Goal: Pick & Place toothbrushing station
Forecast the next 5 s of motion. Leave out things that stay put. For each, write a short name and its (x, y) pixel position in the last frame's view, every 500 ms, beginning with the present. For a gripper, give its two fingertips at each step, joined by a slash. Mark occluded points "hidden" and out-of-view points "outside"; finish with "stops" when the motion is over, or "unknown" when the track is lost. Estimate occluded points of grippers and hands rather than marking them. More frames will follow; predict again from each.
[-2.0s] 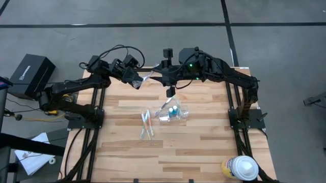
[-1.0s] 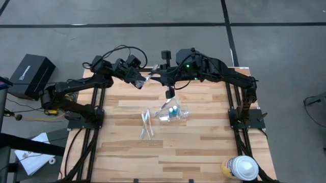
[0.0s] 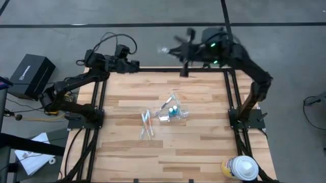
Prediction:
wrapped lilac and white toothbrush: (164, 51) (205, 40) (212, 80) (202, 93) (192, 102) (185, 106) (178, 109) stops
robot's left gripper: (141, 70)/(136, 70) (135, 49)/(133, 50) (130, 45)/(129, 46) (130, 45)/(129, 46) (130, 45)/(130, 47) (130, 45)/(130, 46) (131, 45)/(130, 47) (131, 47)/(130, 48) (131, 47)/(130, 48) (132, 51)/(131, 52) (140, 71)/(139, 72)
robot's right gripper: (167, 52)/(167, 52) (204, 40)/(204, 40) (215, 73)/(215, 73) (201, 92)/(201, 92) (197, 96)/(197, 96) (191, 99)/(191, 99) (179, 104)/(179, 104) (176, 106)/(176, 105) (173, 108)/(179, 105) (181, 94)/(187, 91) (210, 55)/(216, 50)

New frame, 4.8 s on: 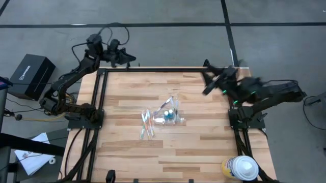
wrapped orange and white toothbrush: (146, 127) (146, 127) (146, 127) (146, 127) (146, 127) (146, 127) (147, 127) (145, 127) (147, 117) (146, 90) (146, 72)
robot's left gripper: (136, 59)/(136, 60) (144, 94)/(144, 95) (144, 109)/(145, 111) (139, 106)/(141, 108) (137, 110)/(139, 112) (142, 111)/(144, 112) (142, 113)/(144, 114) (143, 113)/(143, 113) (144, 102)/(144, 102) (139, 79)/(139, 79) (123, 53)/(123, 53)
robot's right gripper: (199, 69)/(205, 65) (212, 48)/(218, 42) (216, 41)/(221, 35) (205, 47)/(209, 40) (202, 48)/(205, 42) (201, 47)/(204, 41) (202, 46)/(205, 40) (202, 46)/(205, 40) (202, 46)/(205, 40) (202, 46)/(205, 40) (185, 50)/(188, 45)

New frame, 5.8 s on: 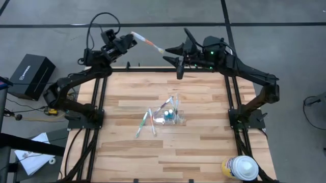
wrapped orange and white toothbrush: (148, 43) (147, 42) (146, 42) (145, 42) (145, 44) (145, 45) (145, 46) (145, 46) (145, 47) (148, 45) (159, 48)
robot's right gripper: (163, 57)/(165, 51) (160, 57)/(164, 48) (162, 57)/(165, 49) (160, 57)/(163, 49) (159, 57)/(162, 48) (159, 57)/(160, 52) (158, 62)/(159, 55) (154, 62)/(154, 55) (154, 60)/(154, 57) (155, 56)/(155, 56) (170, 49)/(170, 49)

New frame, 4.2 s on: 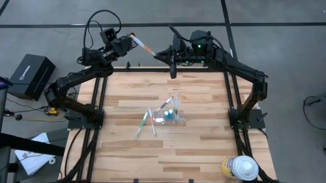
wrapped orange and white toothbrush: (145, 47) (150, 44) (167, 53) (181, 73) (180, 81) (176, 85) (172, 89) (170, 89) (170, 86) stops
robot's left gripper: (131, 38)/(131, 38) (130, 35)/(129, 35) (131, 32)/(130, 33) (139, 45)/(138, 45) (146, 61)/(146, 61) (156, 70)/(154, 71) (163, 82)/(161, 82) (164, 85)/(161, 85) (163, 85)/(161, 85) (164, 87)/(162, 87) (162, 88)/(162, 88)
robot's right gripper: (154, 57)/(154, 56) (160, 55)/(160, 55) (180, 55)/(180, 54) (197, 79)/(197, 79) (192, 88)/(192, 87) (186, 91)/(186, 91) (188, 91)/(188, 91) (184, 90)/(184, 90) (184, 85)/(184, 85) (183, 85)/(183, 85) (182, 84)/(182, 83)

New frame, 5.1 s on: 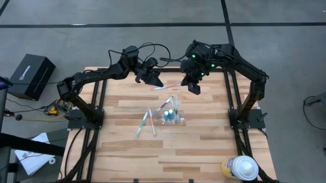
wrapped orange and white toothbrush: (169, 86) (168, 85) (171, 78) (165, 47) (142, 21) (146, 28) (154, 33) (154, 33) (152, 32) (154, 32) (169, 25)
robot's left gripper: (162, 87)/(162, 87) (163, 85)/(163, 85) (163, 80)/(163, 80) (158, 57)/(158, 57) (137, 35)/(137, 35) (139, 41)/(139, 41) (145, 45)/(145, 45) (146, 44)/(146, 44) (144, 43)/(144, 43) (144, 43)/(144, 43) (119, 24)/(119, 27)
robot's right gripper: (182, 83)/(182, 83) (181, 83)/(181, 82) (180, 73)/(181, 68) (183, 46)/(185, 39) (166, 26)/(167, 21) (154, 21)/(151, 17) (154, 21)/(152, 18) (154, 21)/(152, 18) (154, 19)/(152, 17) (153, 18)/(153, 17) (167, 8)/(167, 8)

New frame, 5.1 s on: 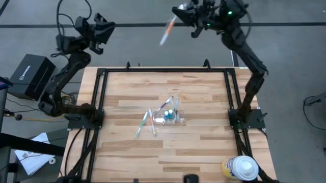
wrapped orange and white toothbrush: (172, 24) (193, 47) (191, 79) (186, 100) (187, 105) (185, 108) (182, 111) (179, 113) stops
robot's left gripper: (116, 24)/(115, 28) (117, 29)/(117, 33) (119, 33)/(118, 37) (119, 35)/(118, 38) (119, 35)/(118, 38) (119, 35)/(119, 38) (119, 35)/(119, 38) (120, 35)/(119, 38) (120, 35)/(119, 38) (120, 35)/(119, 38) (129, 49)/(129, 50)
robot's right gripper: (172, 9)/(172, 9) (194, 34)/(194, 33) (188, 67)/(188, 67) (188, 88)/(188, 87) (189, 93)/(190, 93) (186, 97)/(186, 97) (179, 103)/(179, 103) (178, 103)/(180, 102) (175, 104)/(180, 101) (179, 98)/(184, 95) (195, 70)/(201, 64)

